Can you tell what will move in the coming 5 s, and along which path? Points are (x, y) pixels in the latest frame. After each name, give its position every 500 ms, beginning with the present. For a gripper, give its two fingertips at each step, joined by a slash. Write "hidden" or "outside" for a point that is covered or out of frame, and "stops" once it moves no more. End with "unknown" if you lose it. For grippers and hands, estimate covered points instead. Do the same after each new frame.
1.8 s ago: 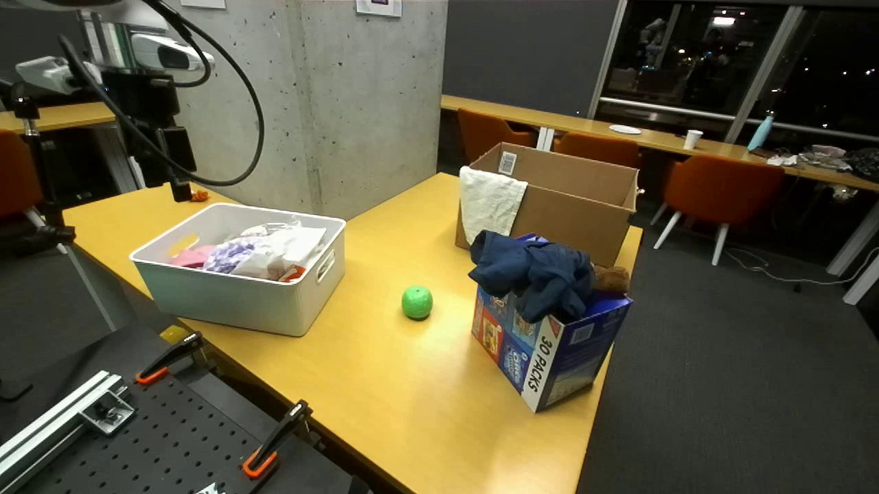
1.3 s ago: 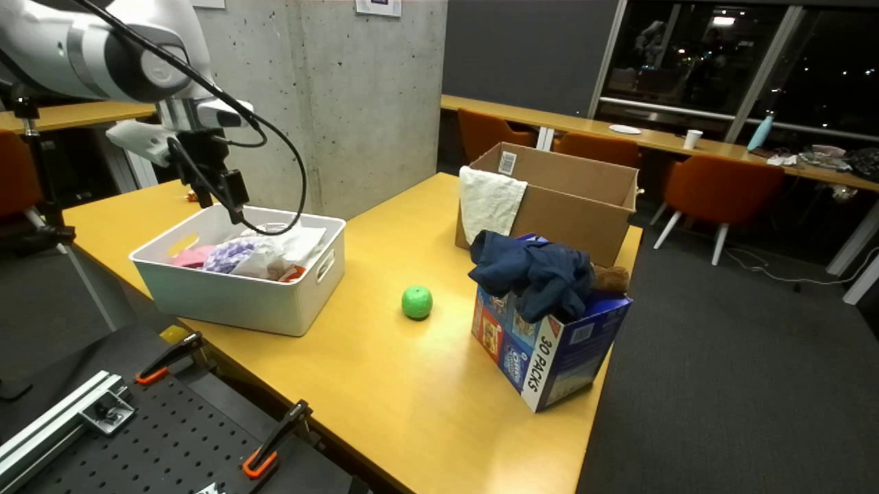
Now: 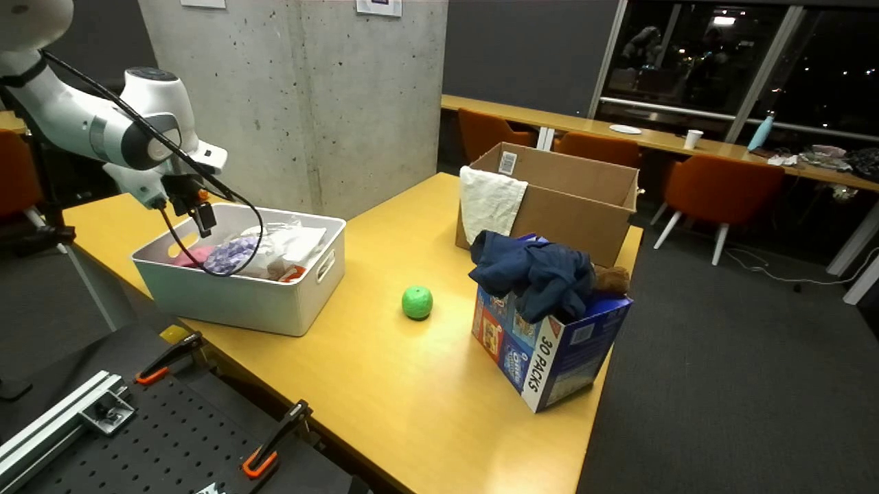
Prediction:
pink cloth: (198, 259) (198, 259) (198, 259) (198, 259) (199, 258) (200, 257) (200, 256) (200, 255) (203, 250) (223, 238) (245, 226)
purple and white checkered cloth: (232, 255) (232, 255) (232, 255) (233, 255) (239, 255) (239, 255) (238, 254) (238, 254) (237, 250) (245, 244) (258, 238)
gripper: (205, 235)/(182, 216) (206, 232)/(188, 211) (200, 237)/(187, 216) (203, 252)/(195, 229) (211, 260)/(203, 237) (215, 263)/(207, 240) (214, 262)/(208, 247) (211, 255)/(210, 253) (214, 246)/(214, 245) (236, 228)/(236, 227) (270, 218)/(270, 217)

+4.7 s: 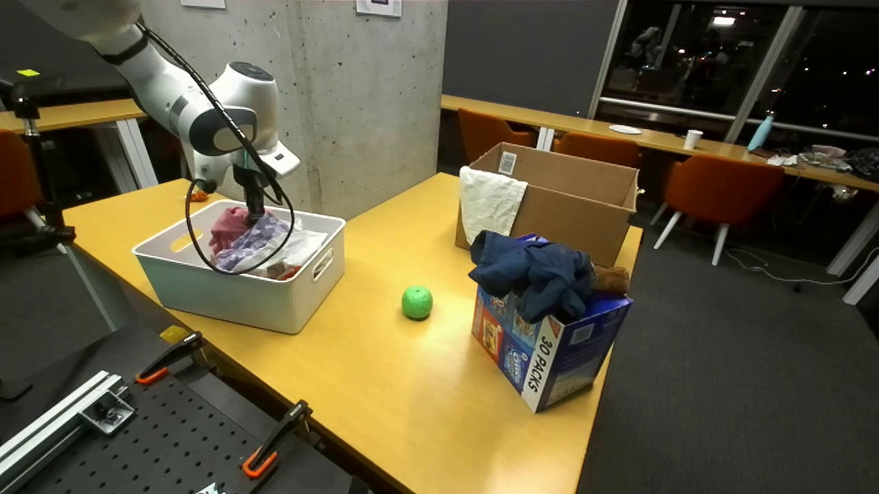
pink cloth: (235, 232) (252, 220) (240, 206) (248, 196) (277, 205) (298, 253) (322, 288) (326, 304) (328, 317) (342, 331) (355, 344)
gripper: (255, 223)/(255, 221) (268, 208)/(267, 206) (242, 181)/(241, 180) (239, 168)/(238, 166) (276, 163)/(275, 161) (300, 225)/(299, 223) (325, 258)/(324, 255) (339, 283)/(339, 280) (318, 287)/(319, 285) (340, 294)/(340, 291) (356, 294)/(359, 281)

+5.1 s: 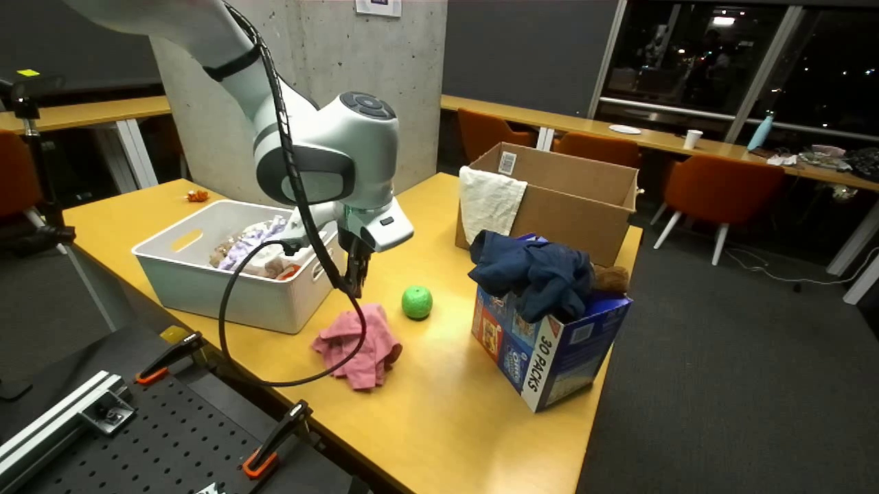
gripper: (356, 296)/(359, 281) (346, 316)/(355, 283) (352, 323)/(359, 290) (339, 342)/(348, 309) (343, 341)/(352, 309) (352, 343)/(361, 312) (355, 341)/(361, 323) (357, 331)/(358, 328) (351, 306)/(352, 303) (348, 296)/(352, 285) (335, 315)/(346, 288)

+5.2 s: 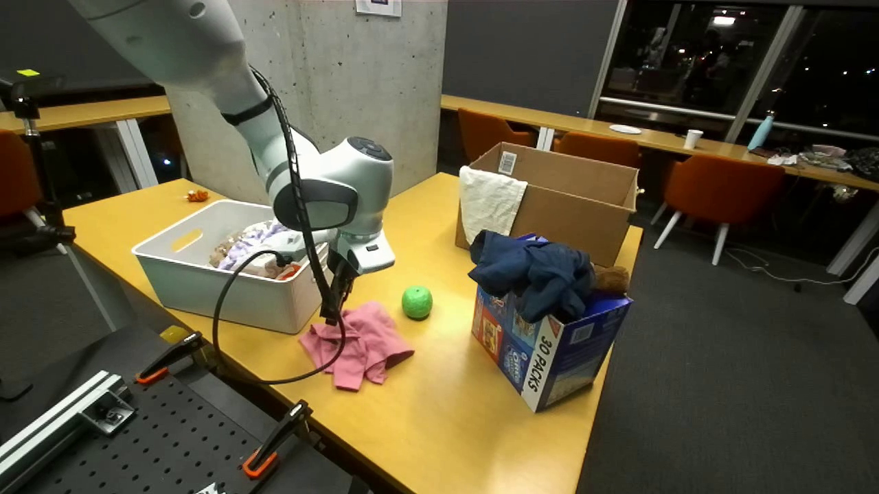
gripper: (332, 323)/(345, 293) (335, 336)/(348, 307) (335, 335)/(346, 308) (321, 337)/(334, 311) (317, 335)/(336, 311) (310, 339)/(333, 316) (311, 343)/(335, 320) (318, 340)/(341, 317) (327, 343)/(349, 321) (325, 340)/(342, 321) (324, 333)/(329, 327)

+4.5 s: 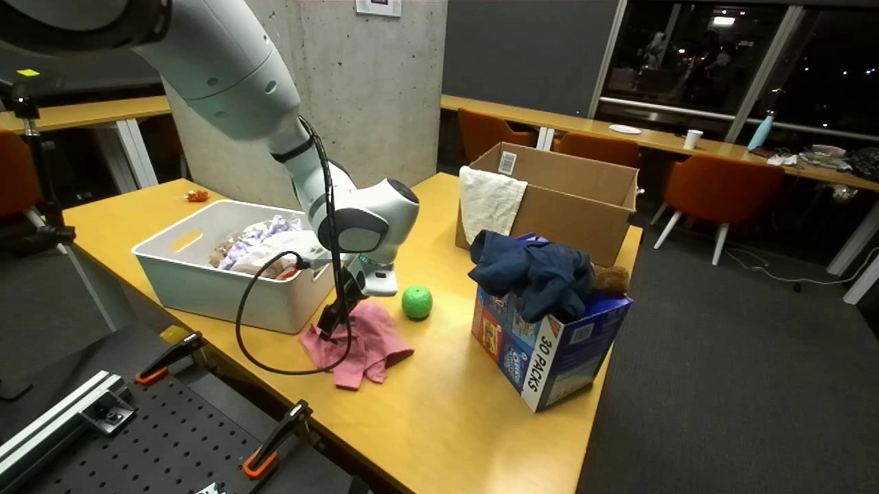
pink cloth: (356, 344) (352, 344) (349, 341) (346, 336) (345, 310) (346, 284) (368, 265) (357, 264) (370, 278) (384, 291) (395, 289)
gripper: (324, 339)/(340, 322) (325, 332)/(329, 327) (326, 322)/(326, 322) (332, 294)/(333, 293) (322, 274)/(323, 273) (349, 235)/(349, 235) (362, 214)/(362, 213) (360, 211)/(360, 210) (384, 227)/(384, 226) (399, 245)/(398, 244) (407, 239)/(407, 239)

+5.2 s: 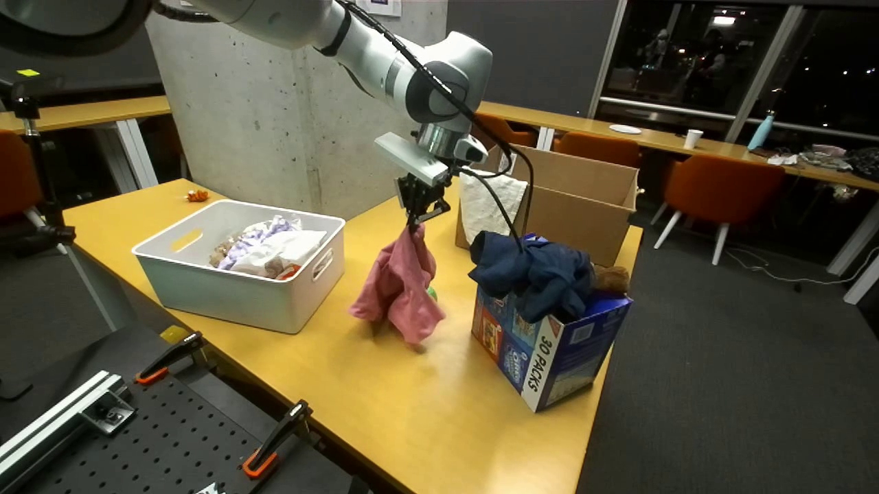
pink cloth: (401, 287) (413, 287) (414, 291) (415, 296) (416, 301) stops
gripper: (411, 232)/(410, 232) (424, 232)/(424, 232) (441, 238)/(441, 238) (419, 246)/(419, 245) (414, 241)/(402, 235) (423, 247)/(400, 231) (419, 272)/(400, 251) (402, 273)/(390, 250) (388, 281)/(380, 257) (390, 287)/(386, 260) (414, 278)/(408, 250)

